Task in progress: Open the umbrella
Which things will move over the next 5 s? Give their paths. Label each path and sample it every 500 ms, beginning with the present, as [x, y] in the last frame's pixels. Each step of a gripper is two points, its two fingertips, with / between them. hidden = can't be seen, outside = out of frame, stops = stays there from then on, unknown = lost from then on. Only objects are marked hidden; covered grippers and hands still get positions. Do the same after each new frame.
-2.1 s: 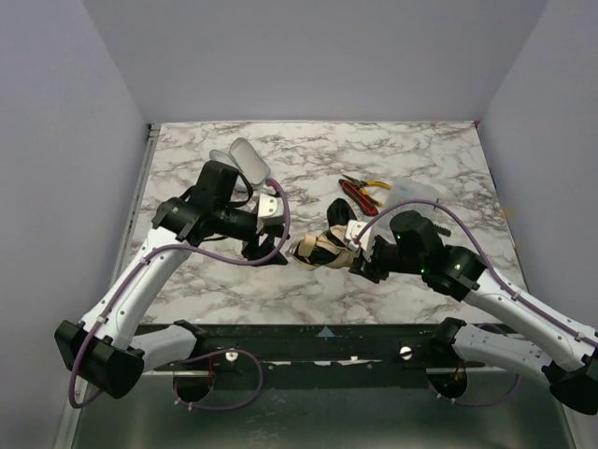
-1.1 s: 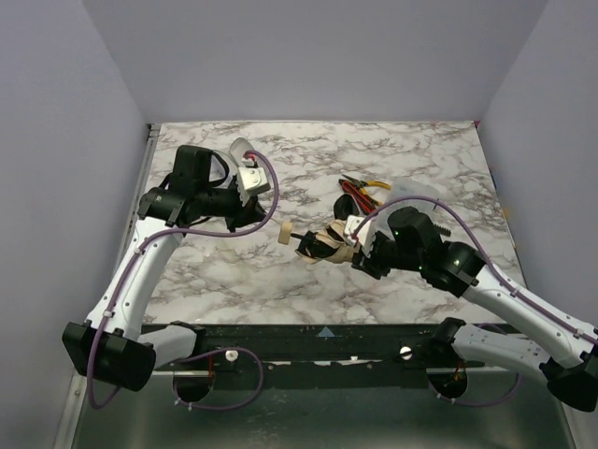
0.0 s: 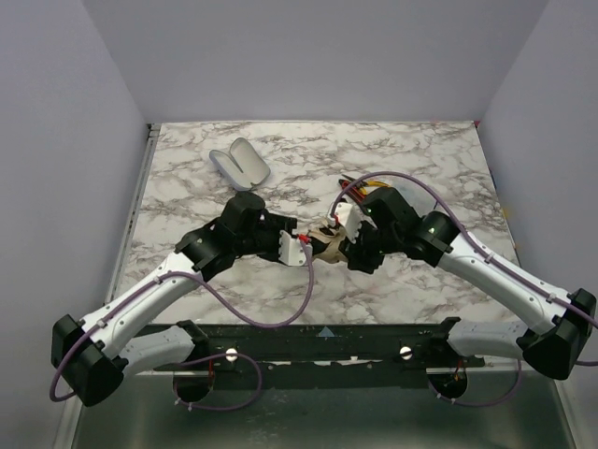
beige and black folding umbrella: [326, 245] [325, 242] [323, 240] [321, 240] [322, 236] [321, 200] [316, 215] [317, 216] [316, 219] [314, 219] [312, 225]
robot's left gripper: [293, 225]/[291, 244] [273, 211]/[273, 226] [217, 196]/[220, 216] [217, 201]/[220, 221] [253, 175]/[260, 213] [269, 177]/[285, 210] [306, 197]/[303, 237] [316, 209]/[315, 216] [301, 213]/[300, 220] [305, 206]/[307, 208] [305, 208]/[307, 210]
robot's right gripper: [349, 265]/[353, 253] [352, 262]/[356, 250] [362, 261]/[366, 249] [356, 258]/[360, 246] [356, 260]/[361, 249] [345, 228]/[352, 218] [344, 240]/[348, 228] [346, 237]/[349, 225] [345, 234]/[357, 213] [343, 224]/[350, 212] [342, 221]/[344, 216]

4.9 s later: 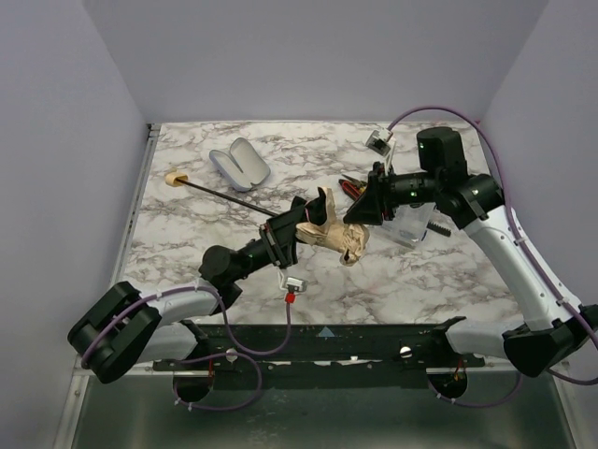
beige and black folding umbrella: [312, 224] [312, 225] [313, 220] [323, 179] [325, 147] [316, 139] [313, 142] [308, 144] [299, 144] [302, 147] [303, 149]
robot's left gripper: [305, 208]/[307, 209] [305, 210]/[307, 212] [312, 204]/[314, 206] [282, 158]/[296, 180] [282, 138]/[305, 173] [314, 158]/[328, 169] [312, 144]/[326, 144] [314, 140]/[318, 140] [300, 142]/[304, 140] [301, 141]/[306, 141] [304, 143]/[309, 143]
robot's right gripper: [343, 219]/[346, 213] [339, 232]/[346, 217] [341, 251]/[344, 243] [345, 216]/[347, 215] [342, 171]/[343, 170] [331, 176]/[332, 175] [327, 185]/[328, 183] [325, 188]/[330, 178] [338, 179]/[344, 165] [320, 187]/[325, 173] [313, 185]/[317, 172]

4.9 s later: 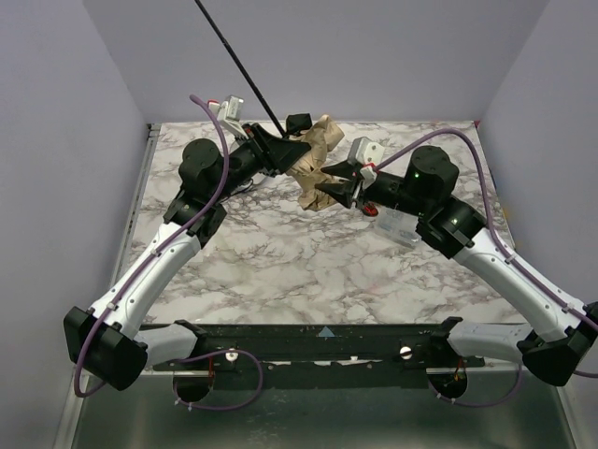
robot's right gripper: [314, 184]/[319, 171] [306, 187]/[313, 169] [308, 176]/[308, 176] [291, 217]/[291, 217] [307, 205]/[313, 190] [308, 194]/[319, 174] [306, 187]/[310, 178] [304, 185]/[304, 185] [292, 210]/[292, 210] [311, 203]/[315, 192] [308, 189]/[317, 171]

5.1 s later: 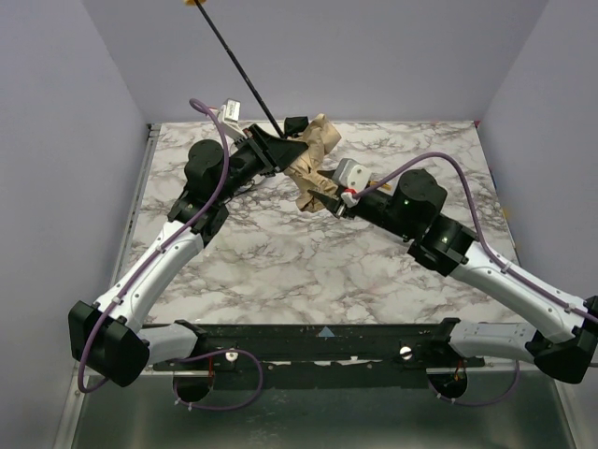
beige and black folding umbrella: [299, 148] [299, 148] [297, 150] [302, 150] [301, 159] [305, 182] [312, 188] [325, 184] [335, 182] [330, 181] [323, 185]
robot's left gripper: [301, 144]/[305, 143] [301, 145]/[306, 144] [299, 151]/[304, 149] [304, 150]/[309, 148] [301, 146]/[306, 145] [313, 168]/[317, 173] [326, 191]/[328, 199] [318, 184]/[322, 202] [273, 159]/[292, 190] [272, 159]/[285, 183] [307, 173]/[309, 178]
robot's right gripper: [307, 189]/[315, 172] [304, 186]/[307, 179] [300, 188]/[300, 187] [291, 213]/[292, 210] [300, 202]/[310, 179] [321, 150]/[340, 131] [302, 162]/[311, 149] [302, 151]/[303, 150] [315, 140]/[316, 139] [309, 138]/[310, 137] [304, 140]/[306, 138]

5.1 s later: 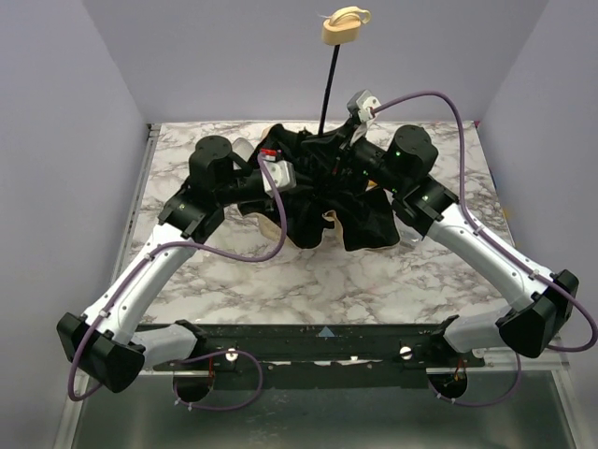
beige and black folding umbrella: [321, 187] [312, 222] [307, 222] [300, 222] [285, 230] [283, 243] [282, 254] [274, 253] [275, 252] [278, 253] [277, 259]
robot's left gripper: [312, 182]/[313, 186] [312, 227]/[311, 231] [296, 215]/[297, 224] [287, 172]/[292, 177] [265, 157]/[278, 175] [291, 123]/[303, 152] [314, 136]/[314, 138] [299, 133]/[299, 135] [297, 133]/[297, 135] [280, 133]/[281, 135] [283, 143]/[283, 145]
robot's right gripper: [303, 140]/[305, 139] [300, 141]/[301, 140] [297, 142]/[298, 140] [300, 141]/[301, 140] [297, 150]/[298, 148] [287, 169]/[288, 168] [283, 183]/[287, 174] [308, 196]/[316, 181] [311, 190]/[316, 183] [324, 204]/[332, 191] [298, 171]/[302, 161]

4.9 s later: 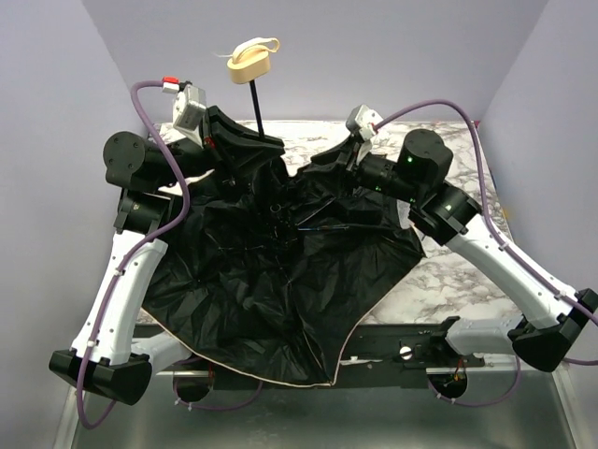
beige and black folding umbrella: [277, 258] [279, 265] [279, 264] [280, 255] [282, 253] [290, 238] [293, 231] [293, 227] [293, 222] [309, 216] [306, 210]
robot's left gripper: [282, 143]/[283, 145] [284, 150]/[284, 153] [284, 155]/[284, 157] [287, 144]/[287, 146] [297, 137]/[298, 139] [266, 119]/[275, 133] [268, 146]/[274, 148] [275, 154]/[285, 152] [252, 127]/[265, 126] [276, 181]/[279, 192] [294, 243]/[295, 252]
robot's right gripper: [303, 172]/[309, 160] [270, 194]/[272, 188] [279, 198]/[285, 187] [292, 178]/[306, 145] [270, 196]/[275, 170] [275, 179]/[275, 177] [279, 168]/[280, 166] [280, 165]/[280, 163] [289, 157]/[290, 155] [295, 149]/[296, 148] [298, 137]/[300, 135]

